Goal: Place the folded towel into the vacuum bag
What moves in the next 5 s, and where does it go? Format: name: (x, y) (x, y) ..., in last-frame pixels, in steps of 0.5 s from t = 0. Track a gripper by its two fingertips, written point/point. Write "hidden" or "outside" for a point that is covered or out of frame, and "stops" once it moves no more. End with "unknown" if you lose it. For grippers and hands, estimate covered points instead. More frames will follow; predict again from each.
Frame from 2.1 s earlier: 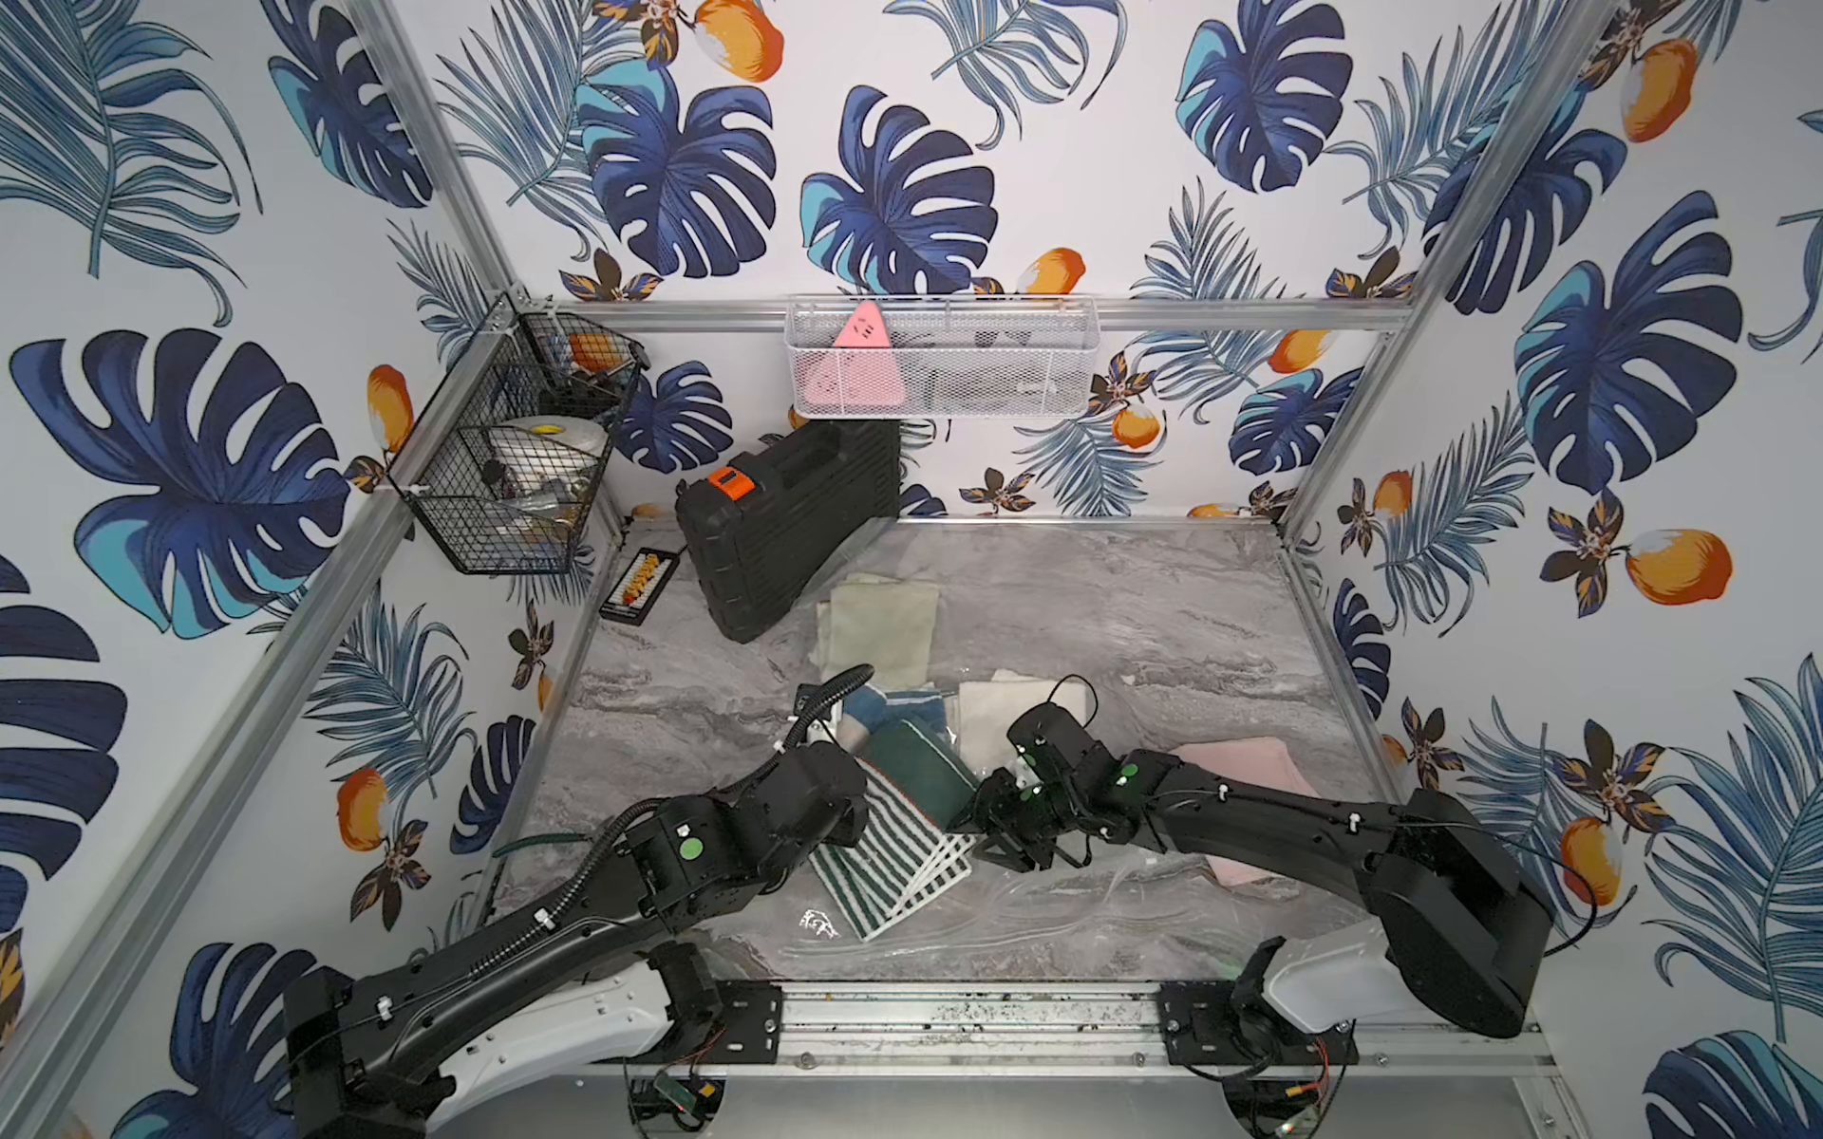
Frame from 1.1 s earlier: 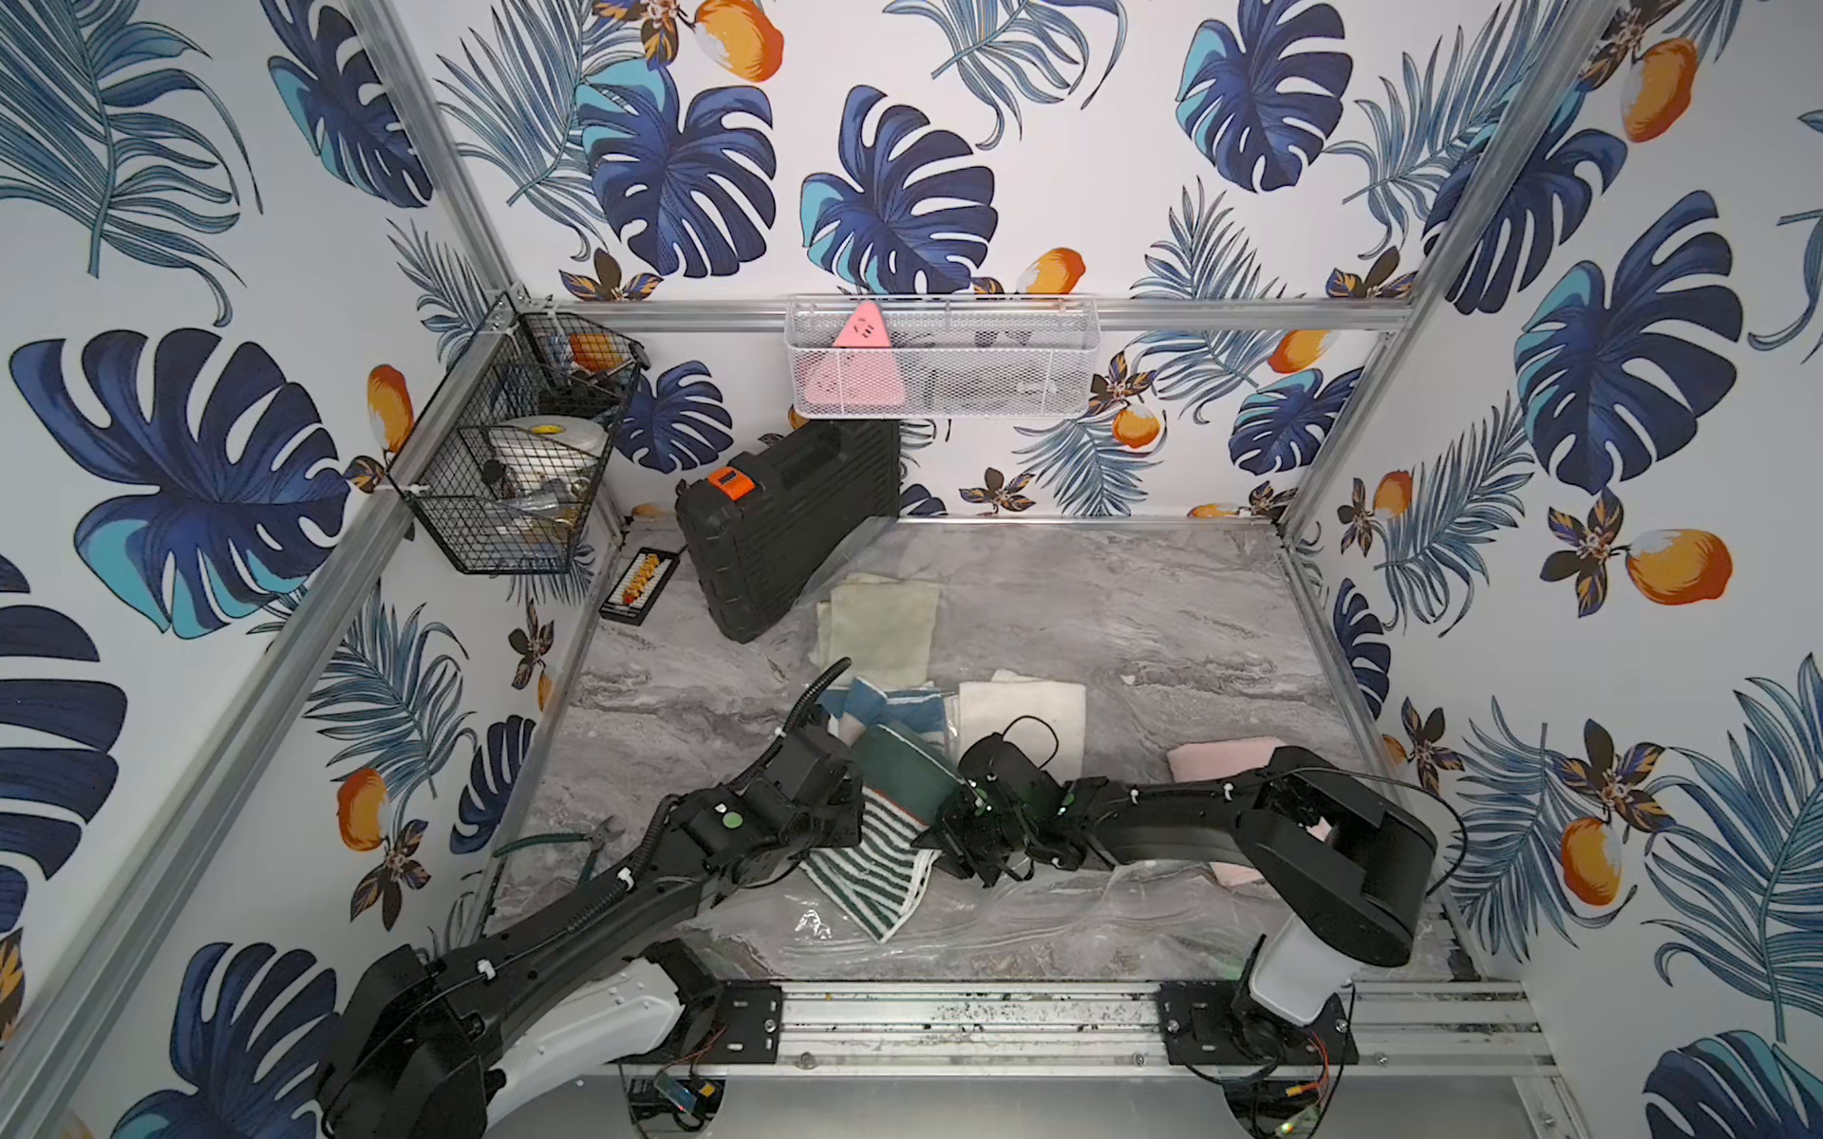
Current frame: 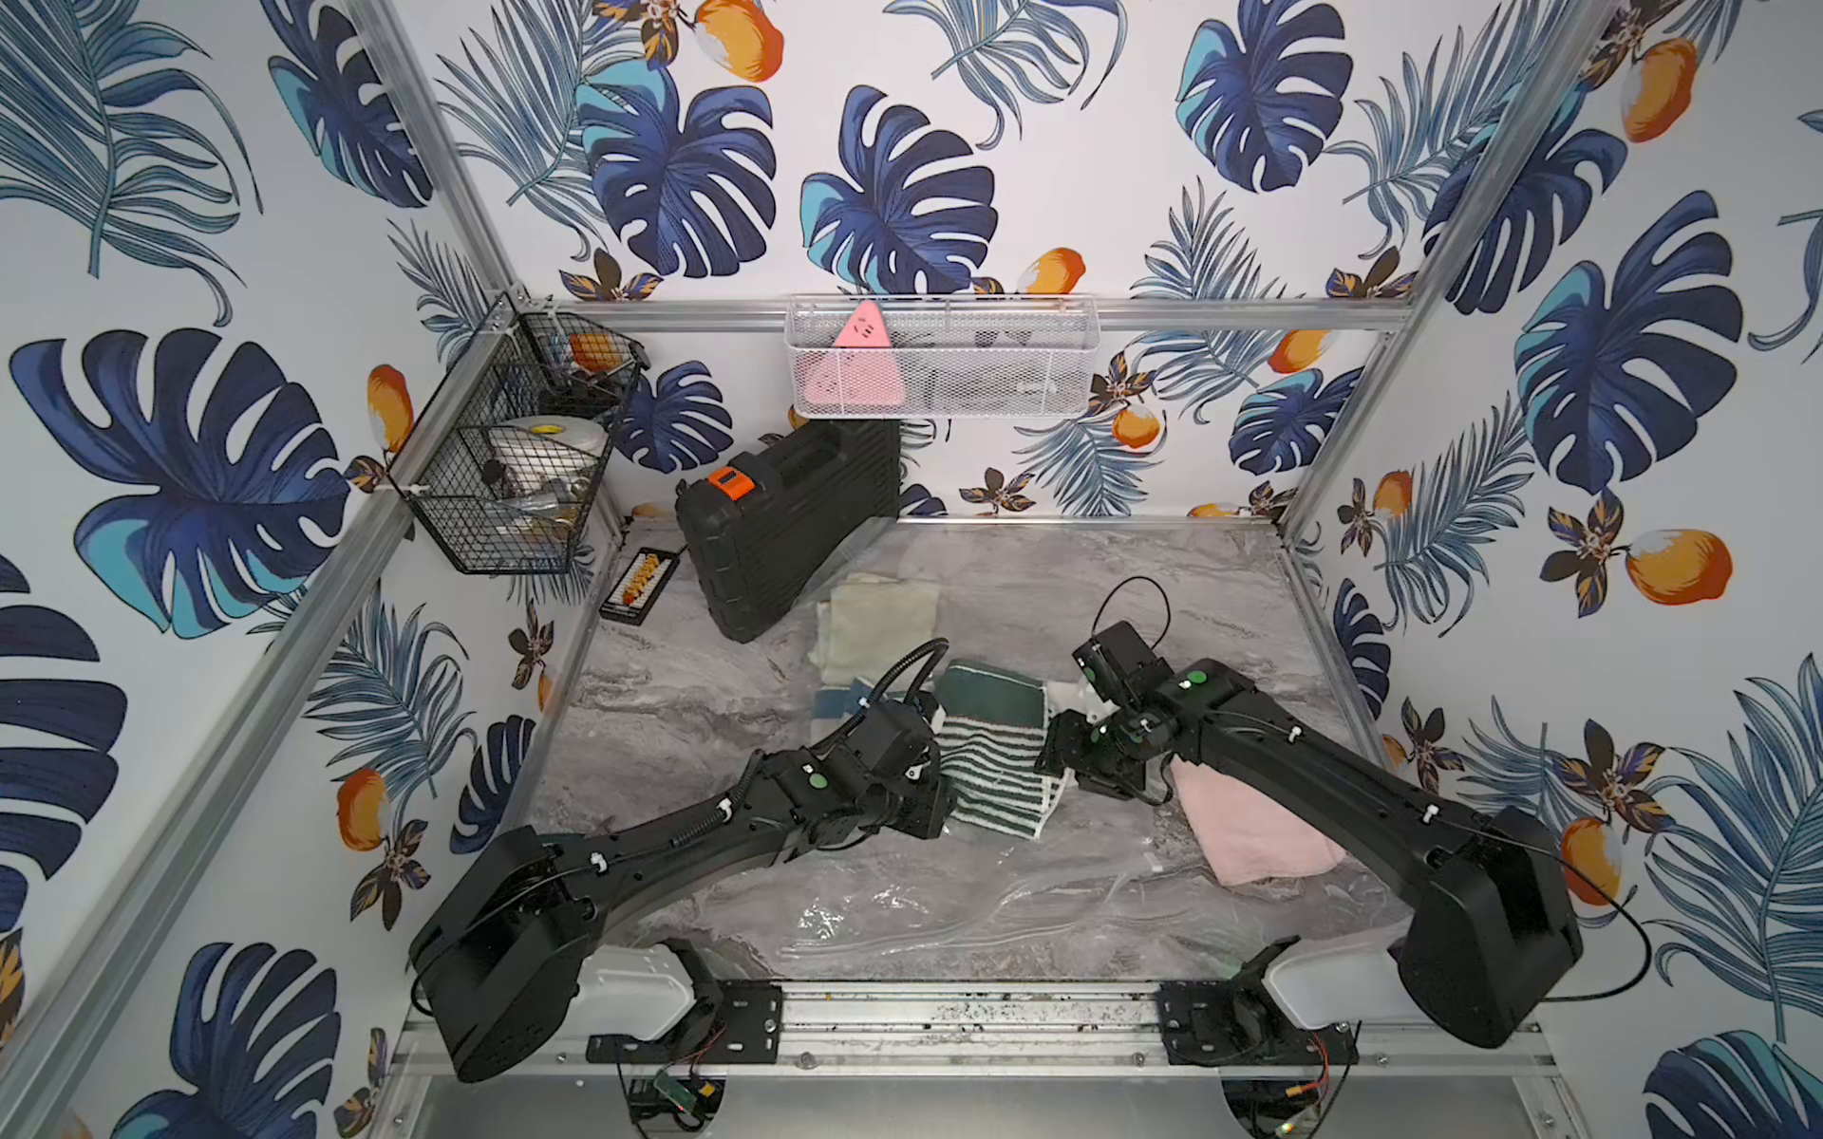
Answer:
green and white striped towel: (994, 749) (987, 751) (983, 766) (988, 782) (982, 787) (964, 794) (989, 784) stops
robot's left gripper: (920, 791)/(955, 802) (933, 781)/(936, 783) (901, 767)/(907, 769) (949, 742)/(965, 748) (931, 811)/(943, 814) (920, 814)/(933, 817) (957, 777)/(970, 780) (967, 800)/(978, 802) (932, 815)/(944, 817) (927, 828)/(939, 830) (937, 834)/(948, 836)
robot's right gripper: (1035, 768)/(1076, 784) (1013, 800)/(1016, 802) (1012, 837)/(1015, 838) (1013, 803)/(1045, 834) (1014, 812)/(1049, 854) (993, 814)/(1009, 832) (1025, 781)/(1032, 783) (987, 790)/(994, 791) (998, 794)/(1038, 801) (1034, 823)/(1077, 845) (1029, 802)/(1035, 804)

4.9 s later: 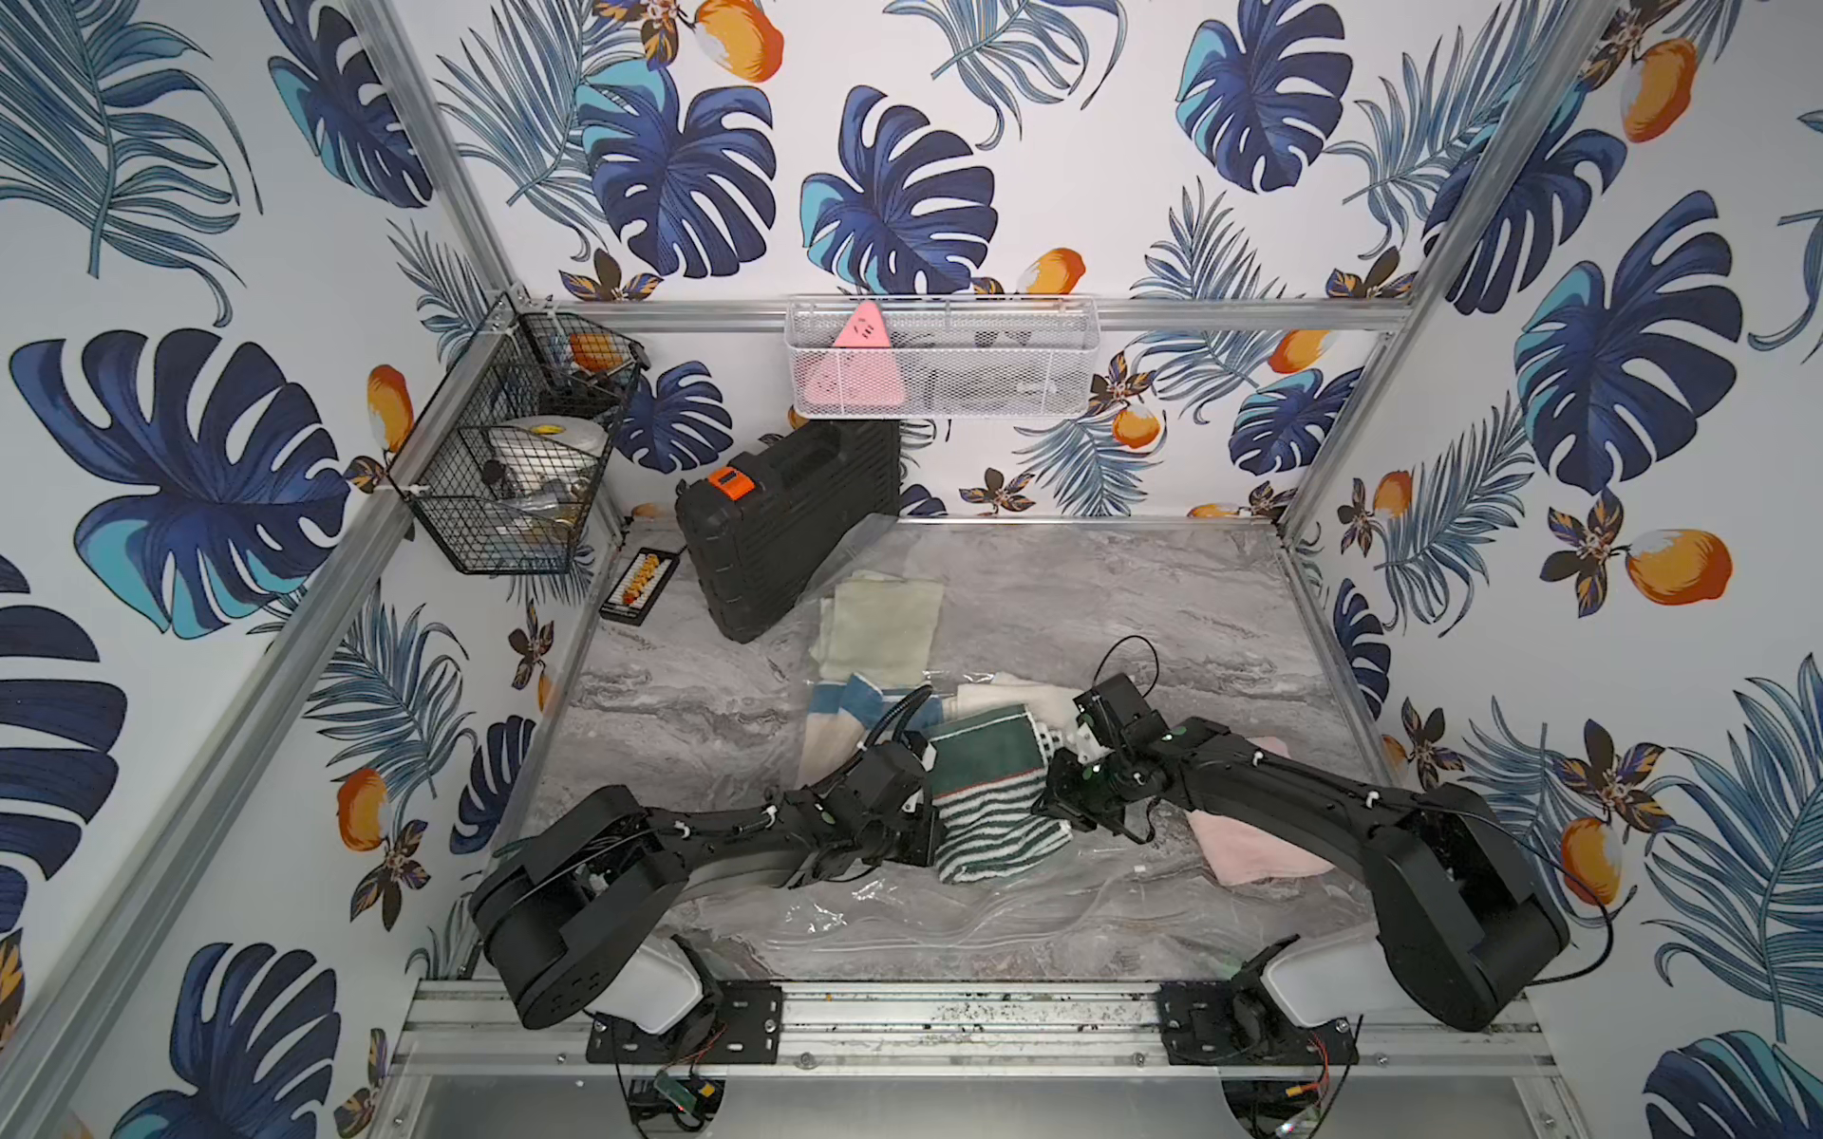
green and white striped towel: (997, 794) (983, 809) (971, 820) (960, 814) (1034, 746) (1122, 729) (1159, 746) (1159, 786) (1060, 834) (1056, 853) (1061, 850)
clear plastic vacuum bag: (963, 755) (963, 755) (963, 755) (963, 755) (983, 740) (991, 740) (997, 740) (997, 726) (997, 703) stops
white folded towel: (1020, 729) (1020, 729) (1020, 729) (1017, 735) (1034, 698) (1043, 689) stops
blue and beige towel: (872, 740) (872, 740) (872, 740) (872, 740) (914, 723) stops
robot's left gripper: (934, 834)/(946, 836) (946, 837)/(956, 838) (933, 824)/(943, 824) (902, 790)/(913, 792) (938, 800)/(960, 809) (985, 856)/(1020, 897) (968, 864)/(990, 898) (991, 809)/(993, 811) (998, 774)/(1000, 775) (1009, 758)/(1011, 759) (1007, 784)/(1008, 786)
robot's right gripper: (1032, 812)/(1038, 815) (978, 814)/(989, 814) (953, 841)/(1009, 838) (965, 839)/(987, 837) (1045, 762)/(1062, 760) (1122, 743)/(1140, 748) (1156, 763)/(1174, 769) (1155, 802)/(1172, 808) (1063, 857)/(1079, 854) (1044, 895)/(1061, 892) (1078, 825)/(1095, 824)

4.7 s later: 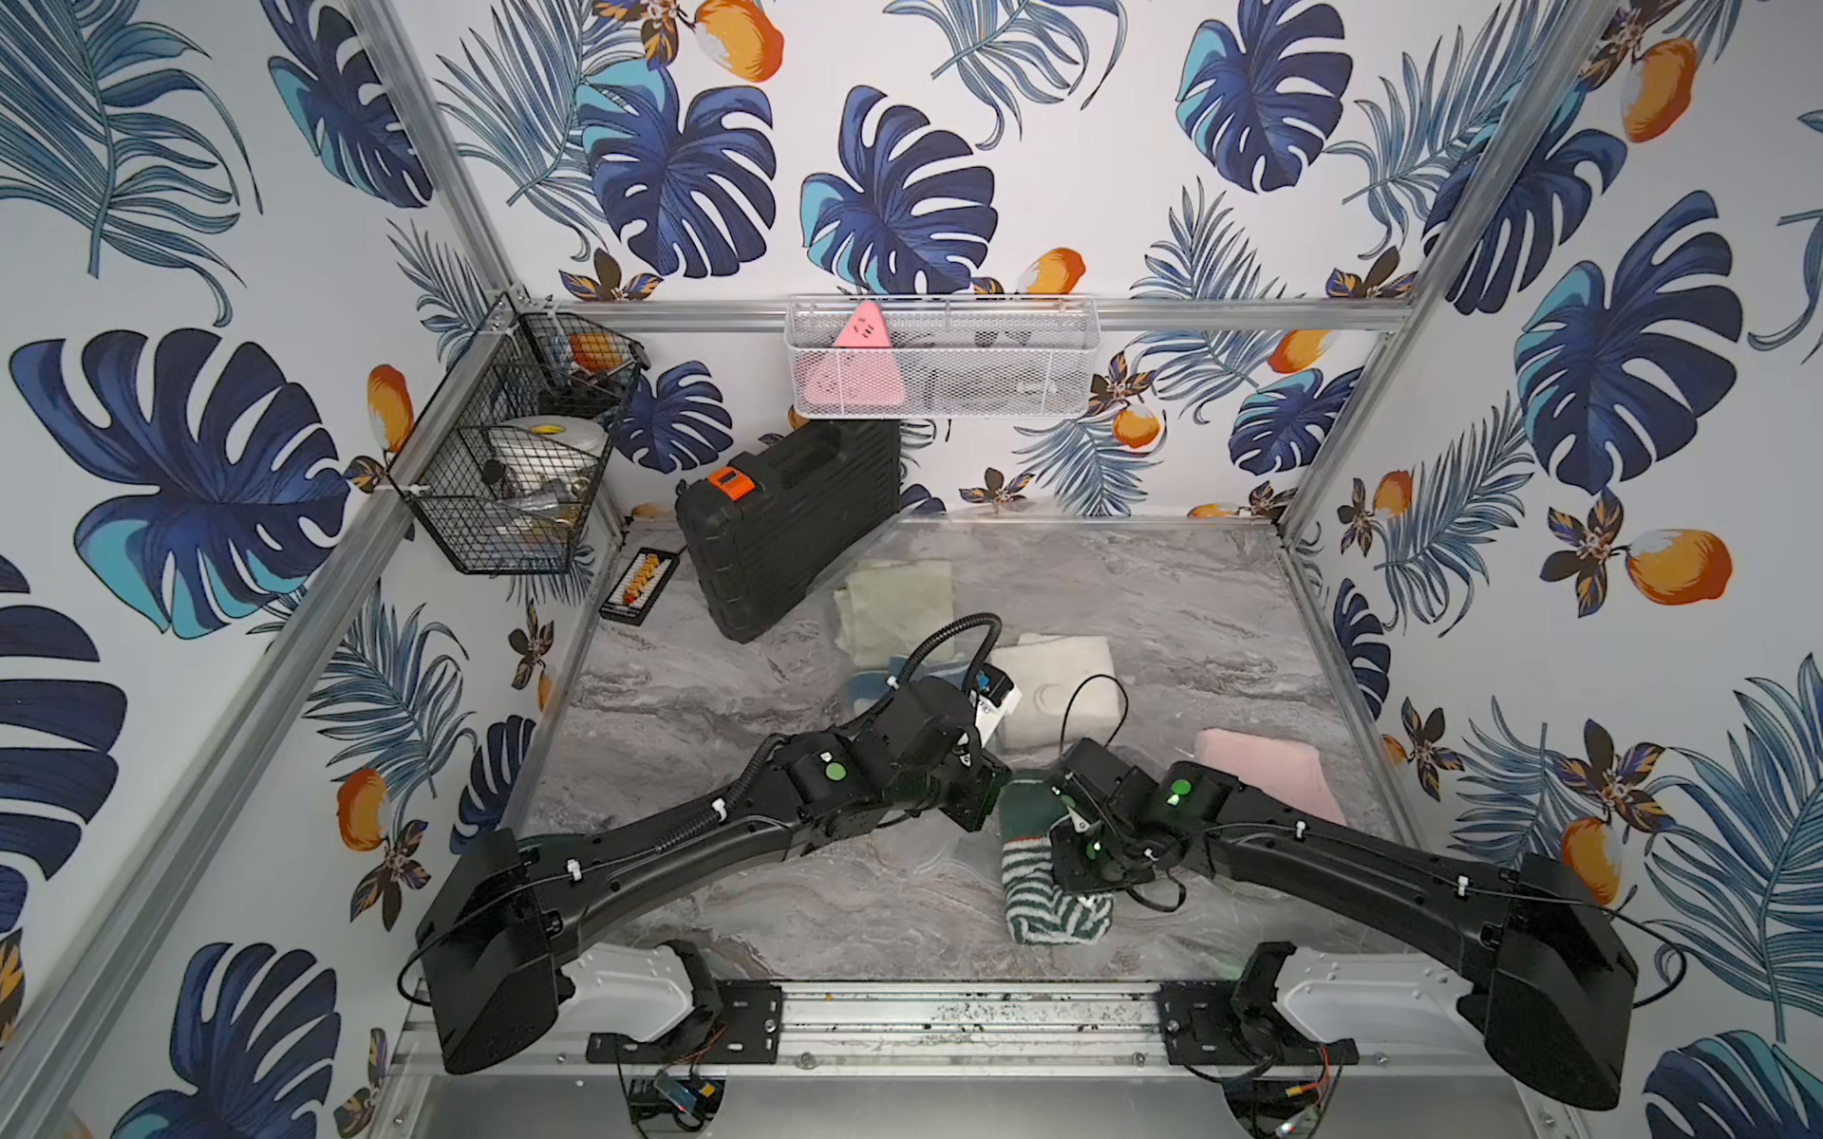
green and white striped towel: (1054, 860) (1065, 843) (1077, 826) (1085, 836) (1087, 806) (1098, 774) (1100, 747) (1097, 733) (1097, 732) (1097, 732) (1084, 712)
white folded towel: (1051, 686) (1051, 686) (1051, 686) (1054, 686) (1062, 681) (1069, 674) (1061, 660) (1052, 650) (1051, 649) (1051, 649) (1042, 633)
robot's left gripper: (1007, 774)/(1009, 775) (1008, 791)/(1009, 792) (1008, 802)/(1009, 803) (1011, 819)/(1012, 821) (1027, 845)/(1028, 847) (1030, 851)/(1031, 852) (1039, 856)/(1040, 858) (1025, 829)/(1053, 861) (1070, 813)/(1097, 848) (1077, 823)/(1102, 863) (1110, 816)/(1111, 818)
robot's right gripper: (1057, 877)/(1074, 875) (1075, 827)/(1095, 828) (1089, 823)/(1132, 837) (1100, 849)/(1105, 854) (1099, 821)/(1101, 827) (1115, 802)/(1115, 809) (1088, 783)/(1088, 790) (1079, 765)/(1080, 789) (1111, 799)/(1112, 814) (1102, 792)/(1102, 802) (1090, 778)/(1090, 784)

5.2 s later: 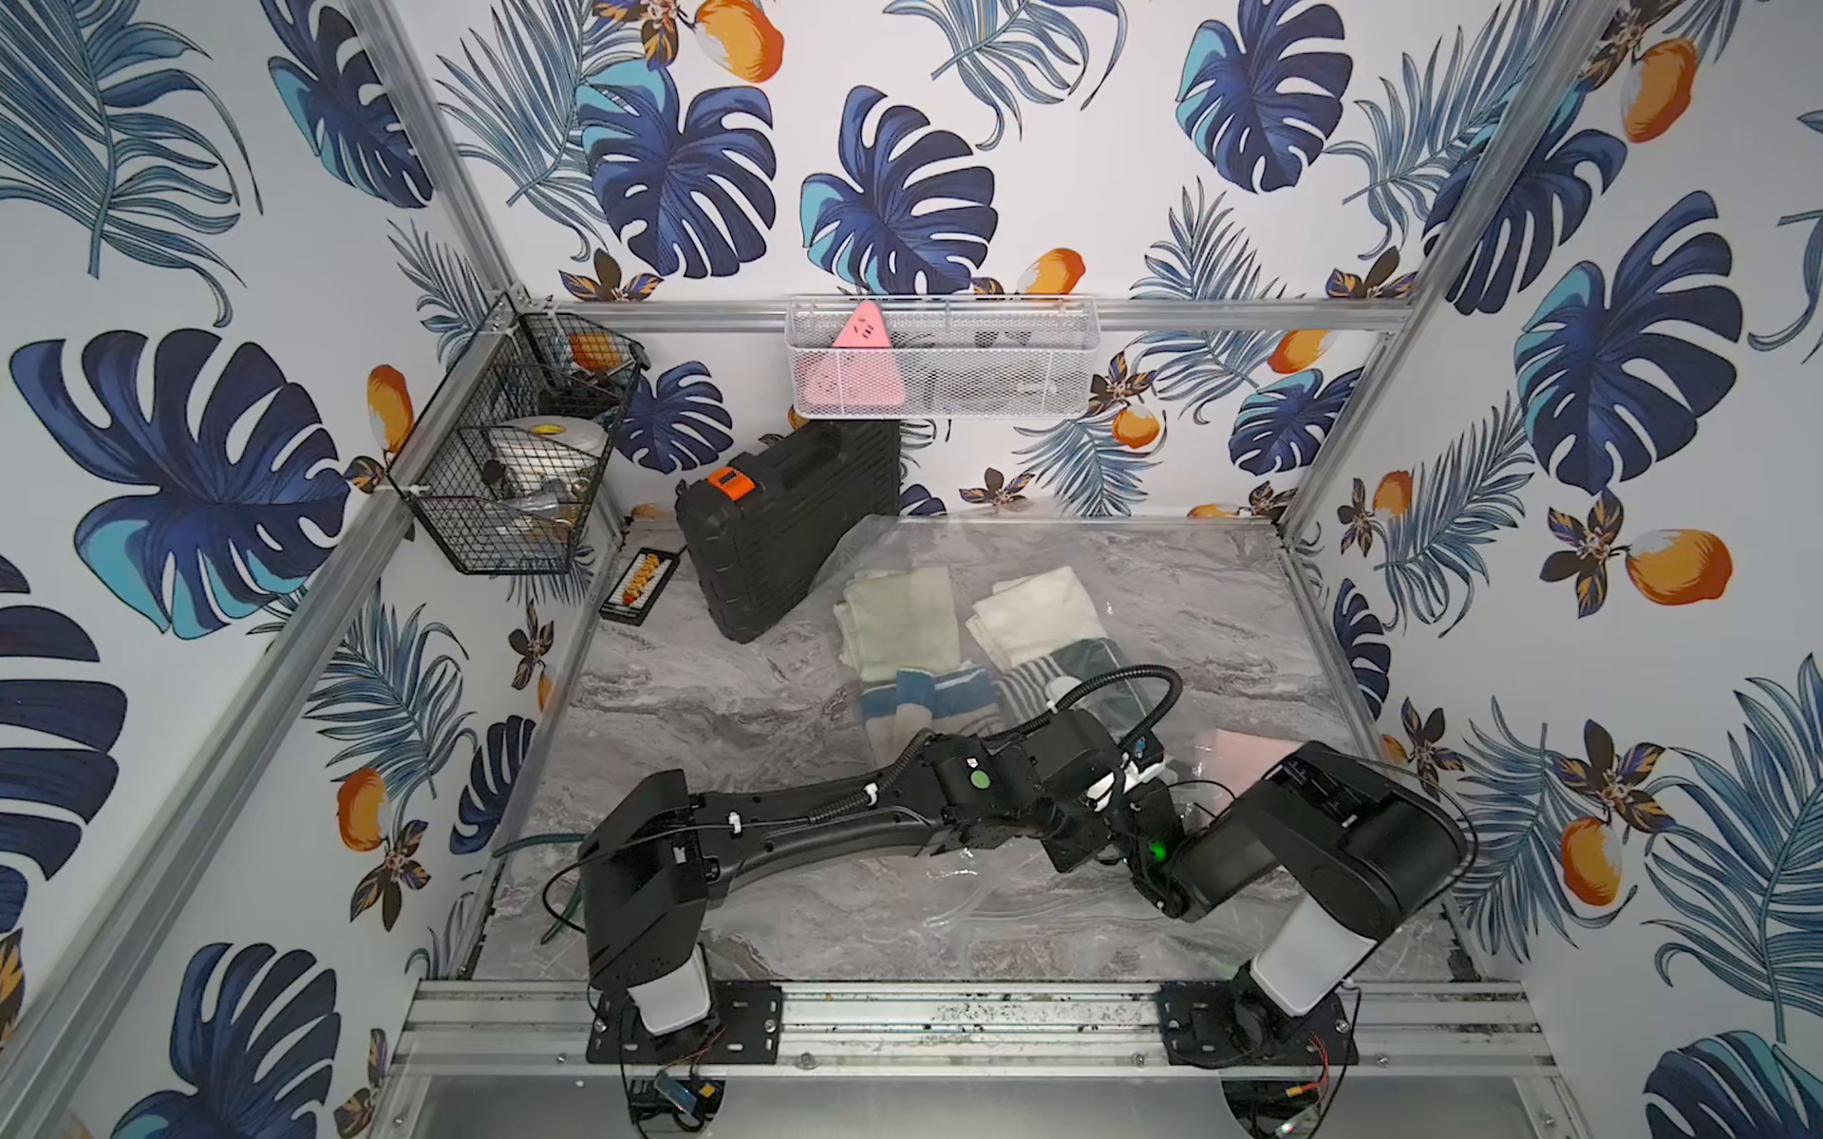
green and white striped towel: (1077, 700) (1054, 675) (1056, 675) (1056, 673) (1054, 670) (1055, 668) (1057, 666) (1052, 672) (1040, 686) stops
robot's left gripper: (1106, 818)/(1107, 820) (1097, 812)/(1098, 813) (1077, 762)/(1079, 764) (1085, 764)/(1086, 765) (1081, 768)/(1082, 770) (1074, 761)/(1075, 762) (1060, 733)/(1062, 734) (1062, 756)/(1063, 758) (1000, 861)/(1019, 880) (971, 799)/(997, 812) (858, 775)/(898, 774)
robot's right gripper: (1075, 755)/(1076, 759) (1054, 718)/(1053, 740) (1057, 758)/(1061, 787) (1067, 775)/(1068, 779) (1047, 708)/(1049, 719) (1035, 756)/(1042, 776) (1058, 778)/(1073, 795) (1090, 699)/(1116, 715) (1052, 698)/(1081, 714) (975, 814)/(1003, 825) (1104, 702)/(1138, 727)

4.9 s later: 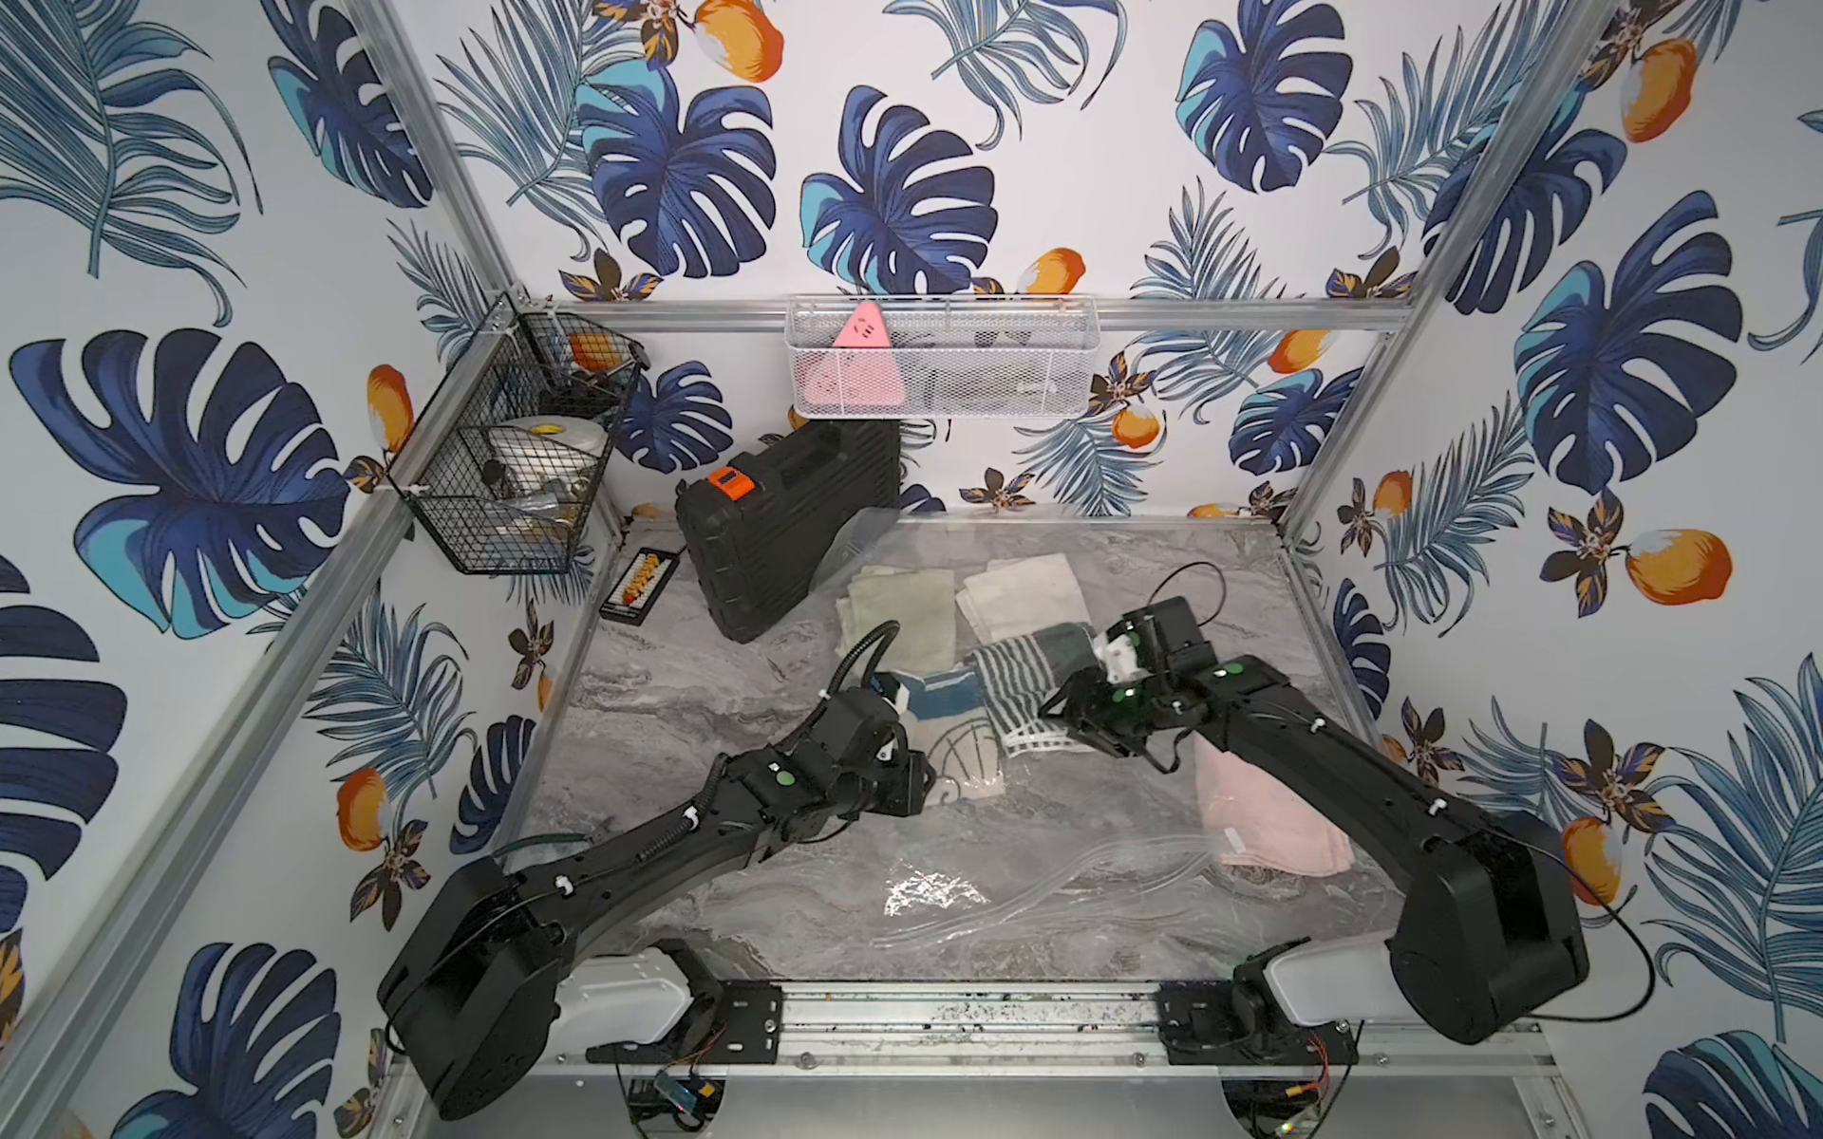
pink towel: (1270, 800) (1270, 800) (1270, 800) (1270, 800) (1270, 800) (1270, 800) (1260, 766) (1233, 721) (1146, 713) (1037, 726) (995, 734)
robot's left gripper: (899, 773)/(933, 777) (850, 780)/(891, 777) (965, 792)/(1004, 800) (1015, 790)/(1052, 804) (982, 819)/(1018, 828) (951, 807)/(987, 812) (984, 805)/(1020, 816) (984, 815)/(1021, 828) (986, 815)/(1022, 831) (924, 754)/(964, 760) (919, 771)/(960, 767)
robot's right gripper: (1039, 715)/(1066, 733) (1169, 743)/(1215, 770) (1133, 790)/(1177, 813) (1159, 729)/(1204, 763) (1239, 752)/(1287, 807) (1228, 764)/(1268, 816) (1244, 762)/(1248, 768) (1234, 694)/(1239, 699) (1178, 660)/(1183, 664) (973, 704)/(1002, 725) (1036, 707)/(1084, 725)

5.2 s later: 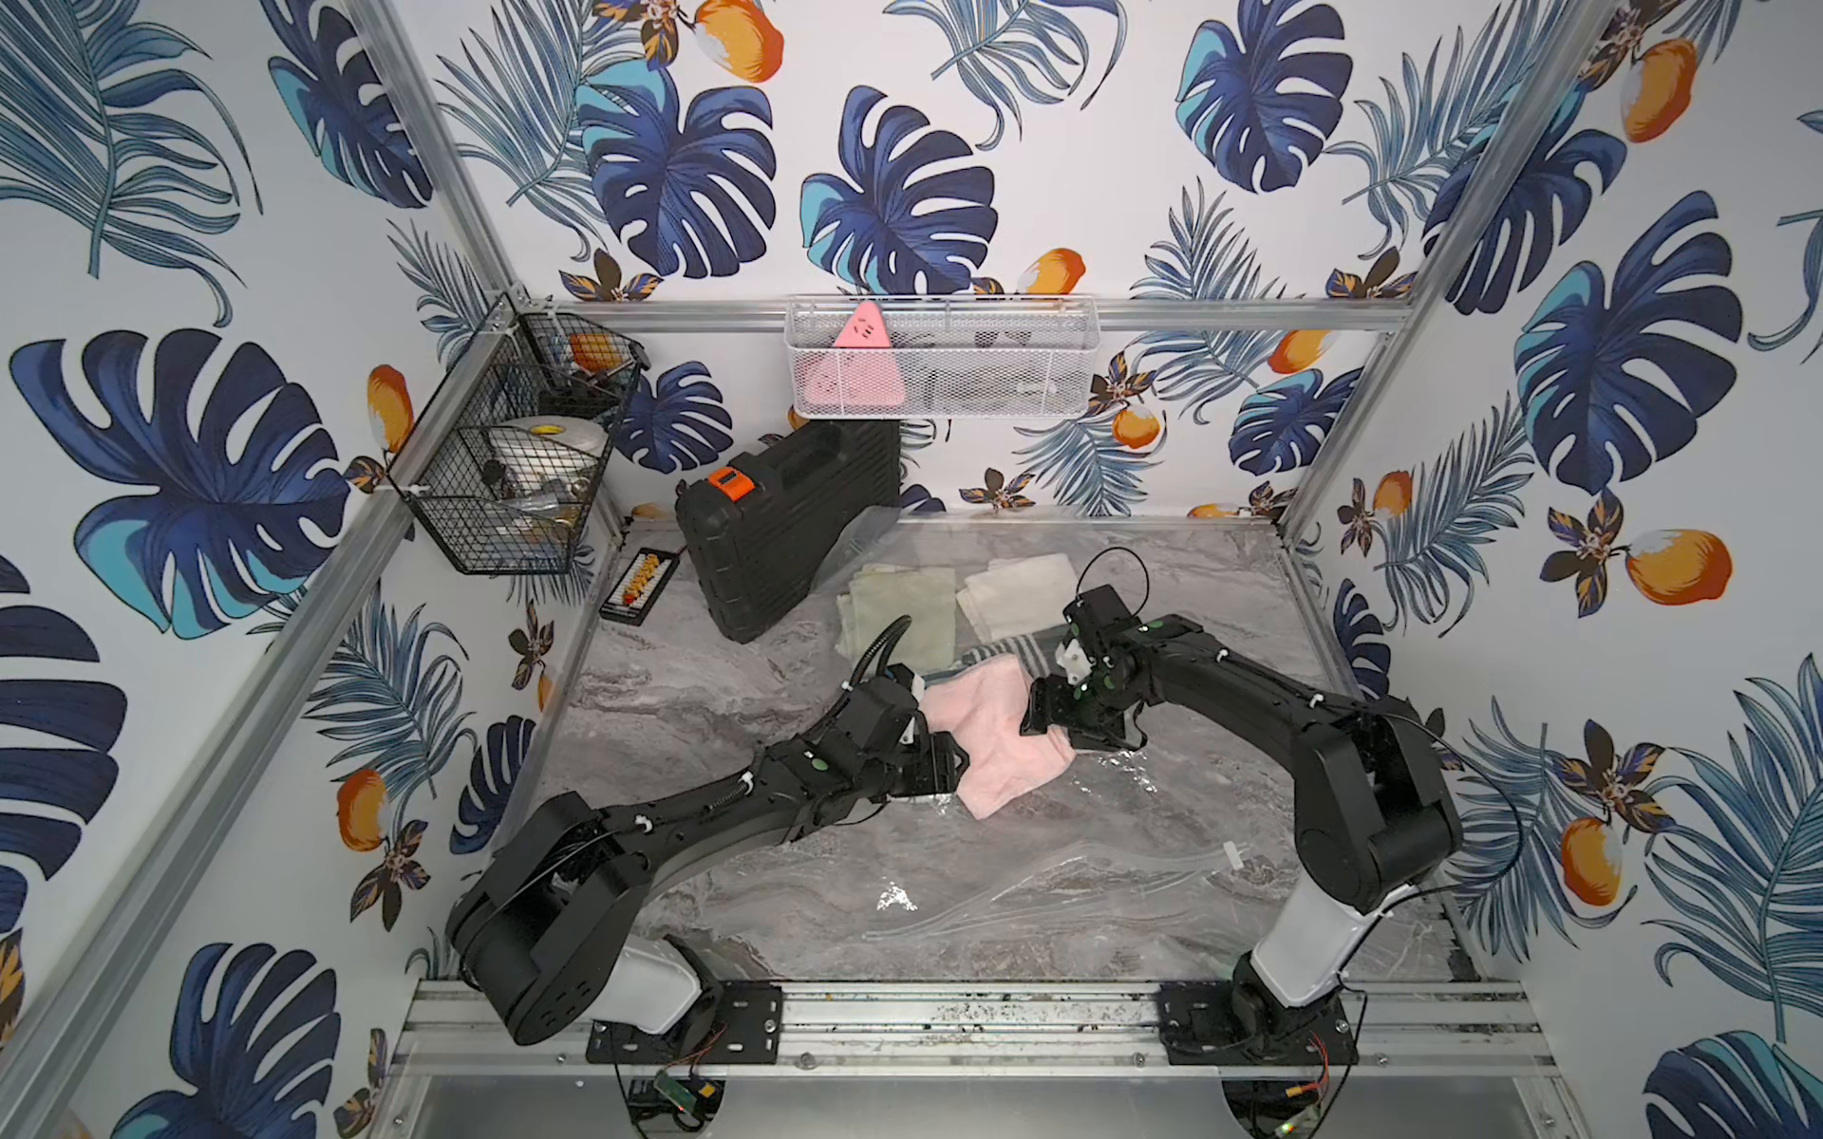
pink towel: (994, 735) (991, 743) (988, 752) (986, 760) (980, 767) (975, 773) (969, 780) (995, 768) (1069, 737) (1127, 738) (1148, 752)
robot's left gripper: (928, 764)/(967, 760) (925, 737)/(964, 737) (962, 768)/(984, 769) (967, 760)/(990, 760) (971, 769)/(987, 768) (932, 801)/(948, 800) (929, 793)/(944, 791) (892, 758)/(915, 757) (946, 802)/(984, 824) (990, 874)/(1024, 927) (1012, 865)/(1032, 901)
robot's right gripper: (1021, 731)/(1068, 743) (1028, 769)/(1067, 790) (1004, 753)/(1042, 769) (1016, 755)/(1022, 755) (984, 773)/(991, 773) (1000, 762)/(1006, 761) (951, 800)/(990, 799) (976, 803)/(992, 802) (1046, 744)/(1055, 746) (1131, 755)/(1139, 760) (1141, 791)/(1149, 797)

